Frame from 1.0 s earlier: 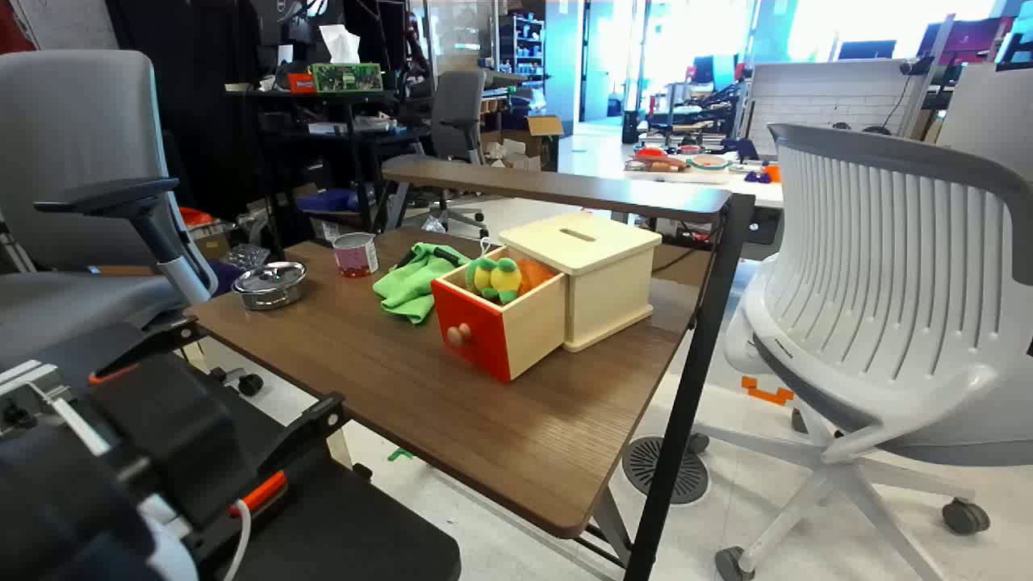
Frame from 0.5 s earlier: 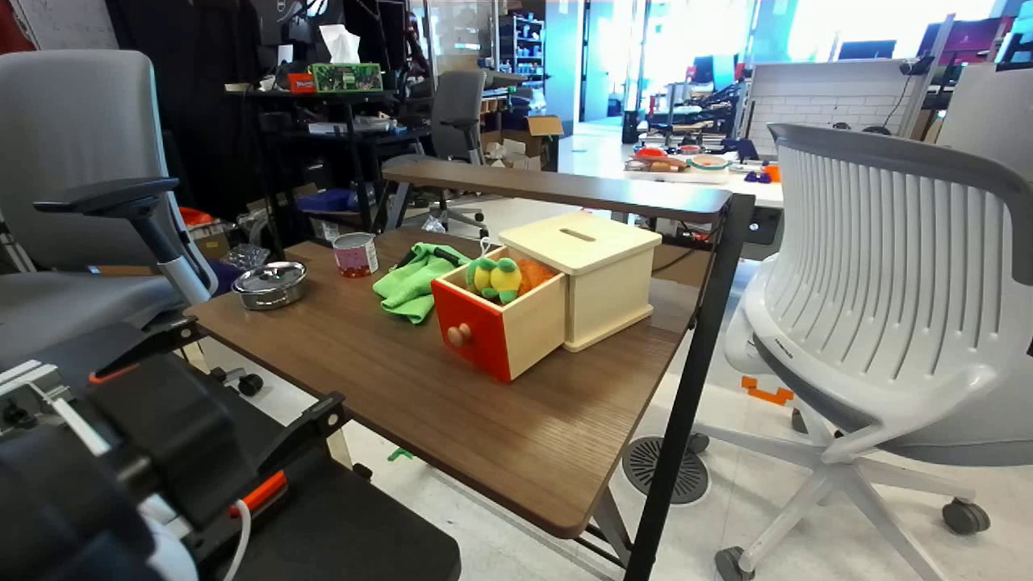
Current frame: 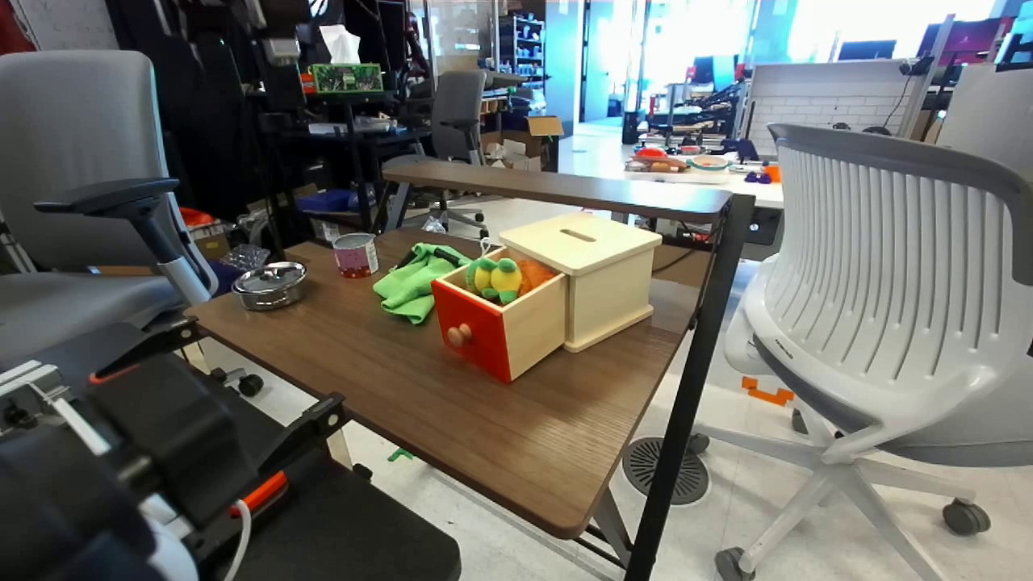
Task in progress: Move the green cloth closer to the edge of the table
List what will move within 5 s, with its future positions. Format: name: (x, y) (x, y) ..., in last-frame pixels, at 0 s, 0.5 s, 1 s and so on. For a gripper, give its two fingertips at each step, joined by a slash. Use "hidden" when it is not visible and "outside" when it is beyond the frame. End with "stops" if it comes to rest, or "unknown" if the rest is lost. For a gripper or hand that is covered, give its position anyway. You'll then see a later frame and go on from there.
green cloth: (420, 281) (420, 281) (420, 281) (420, 281) (420, 281) (419, 283) (413, 291) (390, 310) (365, 331) (357, 340) (358, 337)
gripper: (287, 105)/(232, 100) (333, 158)/(291, 141) (397, 202)/(366, 187) (421, 232)/(394, 217) (429, 254)/(403, 239) (430, 276)/(404, 260) (425, 295)/(397, 279) (399, 314)/(367, 298) (372, 344)/(335, 326) (366, 344)/(329, 325) (384, 266)/(345, 251)

